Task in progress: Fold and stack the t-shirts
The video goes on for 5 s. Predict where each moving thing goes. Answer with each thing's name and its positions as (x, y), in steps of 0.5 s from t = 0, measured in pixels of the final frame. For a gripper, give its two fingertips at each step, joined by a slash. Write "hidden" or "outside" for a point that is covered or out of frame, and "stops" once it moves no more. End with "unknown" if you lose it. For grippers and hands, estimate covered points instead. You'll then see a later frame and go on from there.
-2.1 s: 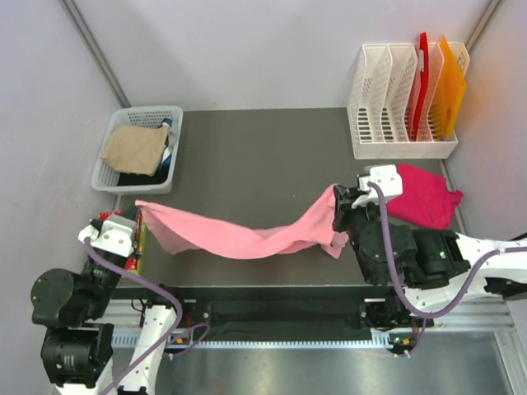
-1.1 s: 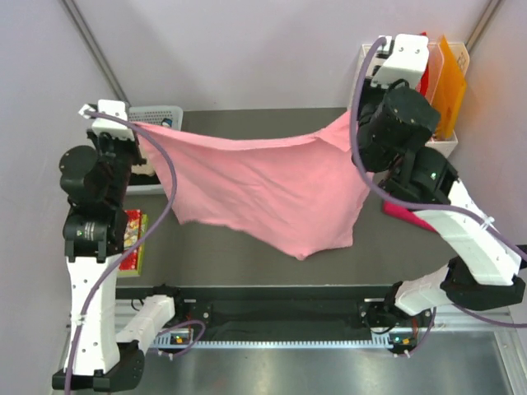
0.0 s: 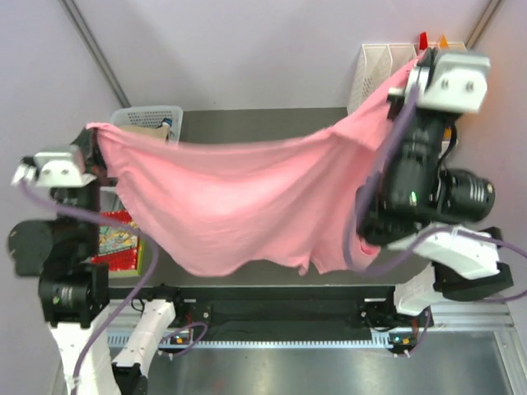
light pink t-shirt: (260, 193) (296, 187) (278, 201) (263, 201) (270, 200) (270, 191) (258, 198) (251, 224) (249, 211) (262, 219) (264, 225)
robot's left gripper: (92, 122)/(92, 122) (179, 163)/(179, 163) (165, 147)/(165, 147) (138, 161)/(138, 161) (173, 160)/(173, 160) (166, 135)/(166, 135) (108, 165)/(108, 165) (115, 152)/(115, 152) (68, 175)/(68, 175) (119, 182)/(119, 182) (147, 180)/(147, 180)
robot's right gripper: (435, 48)/(435, 48) (402, 92)/(402, 92) (365, 125)/(365, 125) (400, 149)/(400, 149) (393, 110)/(393, 110) (353, 116)/(353, 116) (389, 145)/(389, 145) (365, 99)/(365, 99) (353, 106)/(354, 106) (445, 101)/(445, 101) (403, 156)/(403, 156)

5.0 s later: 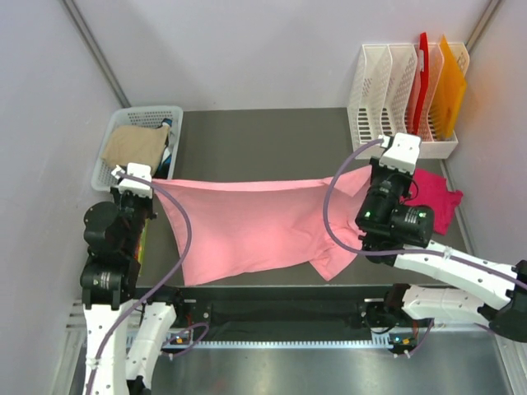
light pink t-shirt: (263, 225) (268, 224) (272, 212) (274, 209) (275, 206) (276, 212) (276, 216) stops
robot's left gripper: (147, 179)/(147, 179) (160, 164)/(160, 164) (170, 155)/(170, 155) (179, 151)/(179, 151) (184, 140)/(184, 140) (185, 161)/(185, 161) (185, 173)/(185, 173) (183, 187)/(192, 191) (176, 172)/(199, 184) (196, 183)/(214, 193) (191, 169)/(211, 177)
robot's right gripper: (404, 155)/(404, 155) (379, 150)/(379, 150) (368, 119)/(368, 119) (350, 132)/(350, 132) (346, 119)/(346, 119) (349, 154)/(349, 154) (350, 162)/(350, 162) (347, 172)/(359, 173) (335, 155)/(346, 155) (341, 170)/(346, 170) (341, 170)/(348, 170)

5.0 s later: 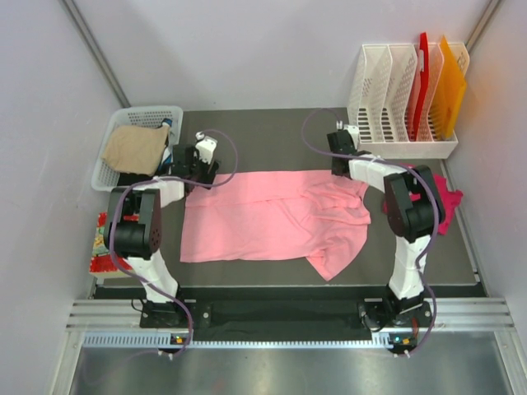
robot's left gripper: (192, 169)/(211, 177) (176, 177)/(199, 190) (182, 235)/(199, 251) (180, 235)/(197, 250) (181, 235)/(197, 250) (181, 232)/(197, 248) (182, 237)/(198, 252) (180, 247)/(192, 259) (184, 249)/(191, 256) (186, 254)/(186, 254) (181, 249)/(181, 249)
robot's right gripper: (341, 170)/(347, 170) (329, 178)/(344, 179) (301, 238)/(316, 237) (302, 251)/(322, 251) (305, 267)/(323, 265) (311, 275)/(328, 273) (315, 274)/(327, 273) (314, 274)/(326, 273) (314, 275)/(325, 274) (322, 275)/(324, 275) (320, 273)/(331, 272)

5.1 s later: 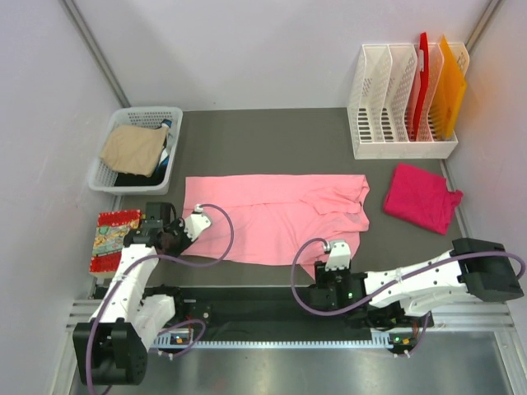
light pink t-shirt: (278, 220) (278, 220) (278, 220) (278, 222) (278, 223) (276, 216) (274, 207) stops
robot's left gripper: (181, 250)/(181, 250) (181, 249)/(181, 249) (181, 249)/(181, 249) (180, 251)/(180, 251) (177, 250)/(177, 250) (179, 248)/(179, 248) (183, 221)/(183, 221) (186, 210)/(186, 210) (189, 203)/(190, 204) (174, 179)/(194, 193) (176, 183)/(197, 200)
robot's right gripper: (319, 276)/(333, 274) (313, 279)/(324, 277) (320, 274)/(320, 274) (320, 285)/(320, 285) (334, 288)/(334, 288) (334, 257)/(334, 257) (361, 206)/(361, 206) (353, 191)/(354, 191) (351, 183)/(351, 183) (347, 169)/(351, 170) (344, 158)/(357, 159)

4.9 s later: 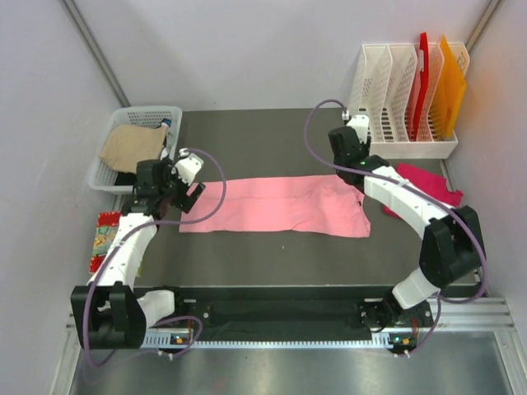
robot's left gripper: (172, 180)/(194, 196) (185, 200)/(203, 213) (185, 197)/(202, 212) (180, 195)/(199, 209) (179, 202)/(198, 212) (180, 202)/(198, 208) (184, 202)/(199, 207) (185, 208)/(193, 212) (193, 208)/(198, 211) (196, 209)/(196, 209) (181, 214)/(181, 214)
robot's right gripper: (346, 158)/(359, 159) (327, 184)/(335, 185) (336, 185)/(343, 187) (340, 185)/(348, 186) (332, 182)/(341, 183) (330, 189)/(338, 190) stops

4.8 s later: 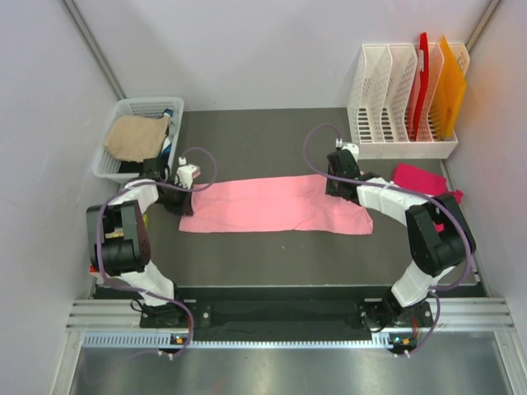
light pink t-shirt: (277, 205) (265, 207) (280, 207) (286, 207) (289, 207) (291, 207) stops
robot's left gripper: (191, 213)/(191, 213) (179, 211)/(179, 211) (215, 204)/(215, 204) (244, 204)/(244, 204) (256, 198)/(256, 198) (266, 201)/(266, 201) (274, 202)/(278, 206) (251, 176)/(271, 190) (224, 200)/(244, 209) (217, 194)/(235, 200) (217, 193)/(235, 199)
robot's right gripper: (331, 188)/(338, 189) (330, 186)/(338, 187) (330, 185)/(338, 186) (330, 185)/(338, 186) (330, 186)/(338, 186) (331, 185)/(338, 186) (331, 184)/(338, 185) (330, 185)/(338, 185) (277, 190)/(285, 189) (251, 197)/(258, 195) (247, 195)/(253, 193)

